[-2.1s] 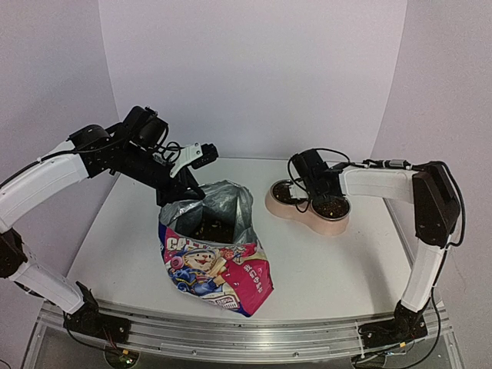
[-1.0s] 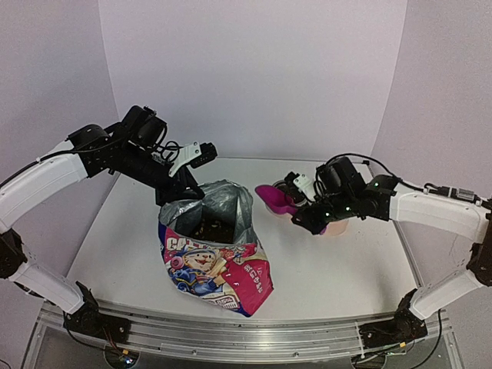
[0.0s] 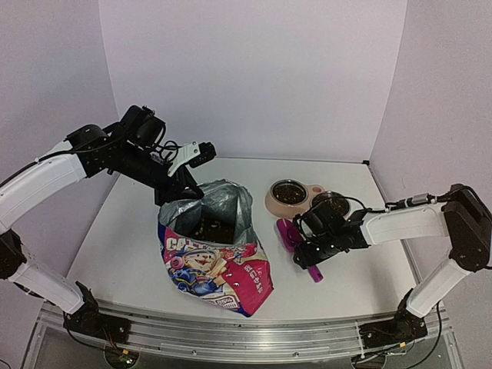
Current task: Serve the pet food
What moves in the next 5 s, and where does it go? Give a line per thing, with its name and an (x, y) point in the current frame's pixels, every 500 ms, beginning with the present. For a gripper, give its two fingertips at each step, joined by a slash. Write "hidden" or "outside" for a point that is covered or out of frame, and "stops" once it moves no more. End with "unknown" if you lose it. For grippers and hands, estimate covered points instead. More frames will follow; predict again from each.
pink and blue cat food bag: (214, 248) (214, 248) (214, 247) (214, 246) (213, 238) (211, 225) (209, 222) (208, 221) (211, 221) (211, 218) (206, 218)
robot's left gripper: (203, 195)/(203, 195) (203, 195)/(203, 195) (203, 195)/(203, 195) (203, 195)/(203, 195) (197, 192)/(197, 192) (172, 187)/(172, 187) (140, 114)/(148, 139) (142, 167)/(137, 198) (163, 186)/(163, 190) (157, 178)/(157, 178) (154, 178)/(154, 178)
robot's right gripper: (296, 259)/(310, 253) (281, 230)/(299, 215) (249, 278)/(270, 245) (239, 255)/(251, 239) (238, 225)/(238, 225) (251, 188)/(251, 188) (252, 188)/(252, 188) (253, 188)/(253, 188) (255, 187)/(255, 187) (276, 178)/(276, 178) (232, 127)/(244, 111)

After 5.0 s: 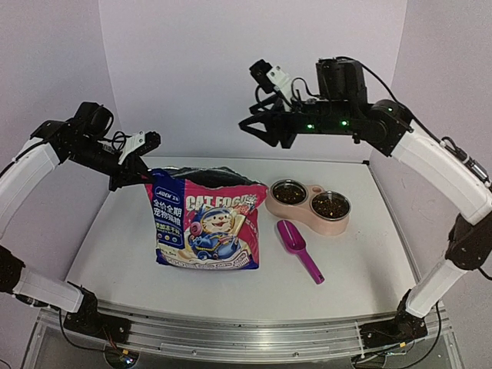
robot's left gripper: (154, 178)/(154, 178) (154, 180)/(154, 180) (154, 180)/(154, 180) (158, 161)/(159, 177) (163, 168)/(162, 184) (163, 178)/(163, 178) (167, 172)/(165, 189) (168, 192)/(168, 192) (168, 193)/(168, 193) (167, 192)/(167, 192) (174, 173)/(171, 189)
robot's right gripper: (242, 125)/(251, 113) (164, 191)/(175, 159) (167, 184)/(169, 180) (169, 185)/(169, 185) (169, 185)/(169, 185) (169, 185)/(169, 185) (172, 185)/(172, 185) (171, 185)/(171, 185) (179, 192)/(185, 177) (190, 188)/(190, 188) (190, 187)/(190, 187)

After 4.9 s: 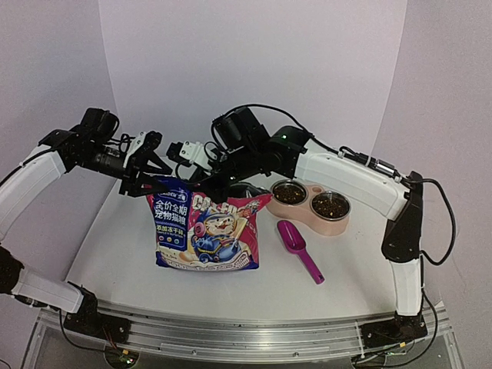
robot's left gripper: (172, 172)/(169, 188) (179, 181)/(179, 182) (179, 182)/(179, 182) (178, 181)/(178, 181) (177, 181)/(177, 181) (180, 175)/(177, 196) (190, 184)/(190, 185) (188, 184)/(188, 184) (188, 184)/(188, 184) (187, 184)/(187, 184) (189, 176)/(186, 195)
robot's right gripper: (190, 187)/(190, 187) (191, 186)/(191, 186) (197, 193)/(203, 174) (199, 192)/(203, 171) (200, 198)/(200, 197) (200, 197)/(200, 197) (201, 197)/(201, 197) (206, 189)/(215, 168) (206, 199)/(217, 169) (211, 202)/(215, 188) (214, 197)/(214, 197)

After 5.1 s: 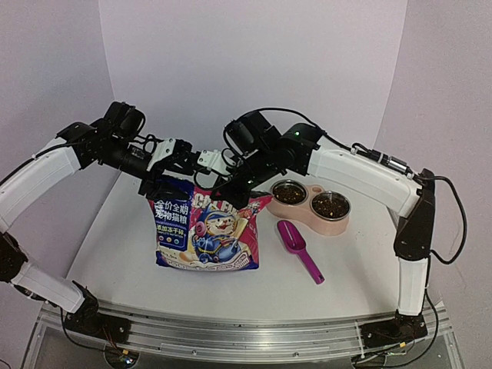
robot's left gripper: (193, 174)/(189, 196) (210, 182)/(208, 203) (212, 189)/(212, 189) (203, 185)/(203, 185) (202, 185)/(202, 185) (202, 184)/(202, 184) (227, 173)/(222, 201) (239, 176)/(239, 201) (241, 193)/(241, 193) (246, 187)/(245, 201) (245, 191)/(245, 191)
robot's right gripper: (214, 197)/(214, 197) (213, 198)/(213, 198) (213, 195)/(213, 195) (237, 197)/(251, 169) (250, 211)/(261, 184) (244, 199)/(244, 199) stops

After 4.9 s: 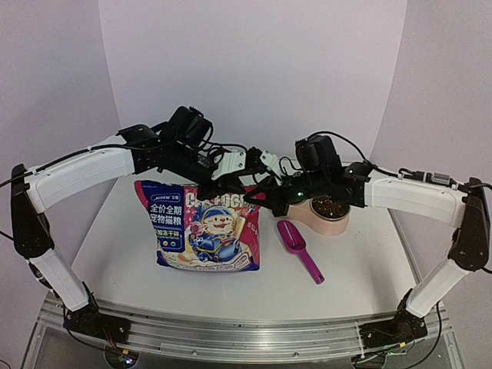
pink and blue cat food bag: (202, 225) (202, 225) (202, 225) (202, 225) (202, 225) (202, 223) (199, 216) (195, 209) (191, 206) stops
robot's left gripper: (246, 191)/(246, 191) (233, 188)/(232, 193) (230, 188)/(229, 195) (218, 190)/(218, 190) (209, 189)/(209, 189) (203, 182)/(202, 192) (200, 186)/(200, 186) (188, 170)/(188, 170) (192, 153)/(192, 175) (215, 171)/(215, 171) (216, 162)/(216, 172)
robot's right gripper: (245, 198)/(245, 198) (246, 196)/(246, 196) (245, 195)/(245, 195) (245, 195)/(245, 195) (245, 194)/(245, 194) (245, 194)/(245, 194) (246, 192)/(246, 192) (231, 171)/(231, 171) (225, 170)/(225, 170) stops

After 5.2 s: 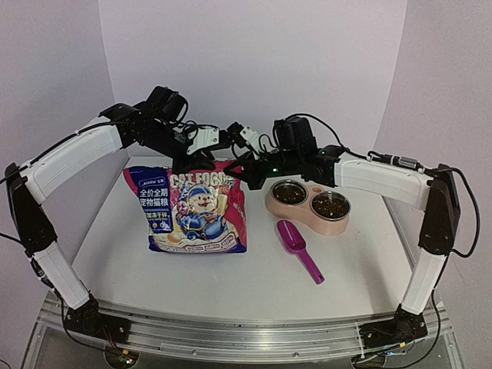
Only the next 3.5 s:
robot's left gripper: (215, 162)/(215, 167) (212, 164)/(212, 169) (203, 168)/(203, 168) (202, 168)/(202, 175) (202, 156)/(201, 177) (139, 91)/(156, 101) (97, 175)/(117, 174) (93, 204)/(116, 202)
robot's right gripper: (225, 170)/(225, 170) (225, 170)/(225, 170) (225, 170)/(225, 170) (223, 171)/(225, 169) (219, 175)/(229, 159) (272, 110)/(295, 106) (367, 183)/(392, 190) (375, 210)/(399, 215)

